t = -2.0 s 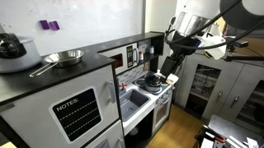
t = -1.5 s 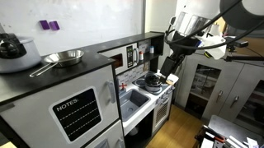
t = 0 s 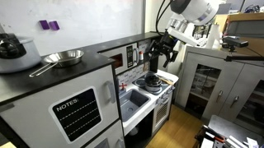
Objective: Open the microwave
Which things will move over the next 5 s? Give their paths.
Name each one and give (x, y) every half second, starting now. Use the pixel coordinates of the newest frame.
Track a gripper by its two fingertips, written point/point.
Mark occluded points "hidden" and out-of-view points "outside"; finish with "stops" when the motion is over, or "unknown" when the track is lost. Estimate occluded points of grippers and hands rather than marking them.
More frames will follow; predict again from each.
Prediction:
gripper: (164, 67)/(150, 61) (169, 63)/(156, 54) (163, 62)/(154, 51) (155, 62)/(150, 51) (153, 60)/(148, 50) (153, 60)/(148, 50) (153, 60)/(148, 50) (154, 60)/(149, 50) (156, 61)/(151, 51) (156, 60)/(150, 51) (152, 60)/(147, 51)

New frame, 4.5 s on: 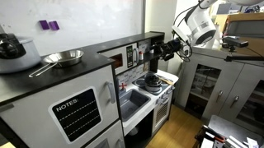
gripper: (156, 60)/(150, 50) (153, 60)/(147, 51) (149, 60)/(143, 52) (147, 63)/(141, 54) (146, 62)/(140, 54) (144, 61)/(138, 53) (141, 62)/(135, 54) (141, 63)/(135, 55) (141, 66)/(136, 58) (144, 70)/(139, 62) (153, 71)/(148, 63)

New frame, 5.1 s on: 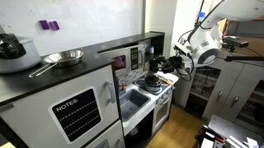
gripper: (154, 71)/(150, 63) (158, 66)/(156, 59) (154, 60)/(152, 52) (148, 60)/(145, 52) (146, 61)/(141, 53) (146, 62)/(140, 54) (145, 62)/(138, 55) (144, 64)/(136, 57) (145, 68)/(137, 61) (149, 71)/(140, 63) (152, 72)/(142, 64)

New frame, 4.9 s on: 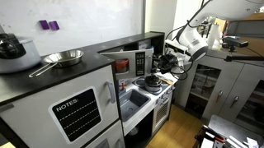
gray microwave door: (127, 65) (128, 65) (128, 66) (128, 66) (129, 66) (129, 68) (129, 71) (128, 74) (125, 76) stops
gripper: (151, 72)/(142, 64) (153, 74)/(143, 65) (154, 74)/(143, 65) (154, 74)/(143, 65) (153, 74)/(143, 65) (152, 79)/(140, 70) (159, 88)/(144, 77) (160, 90)/(143, 79) (159, 94)/(140, 82) (159, 95)/(140, 83) (158, 100)/(142, 88)

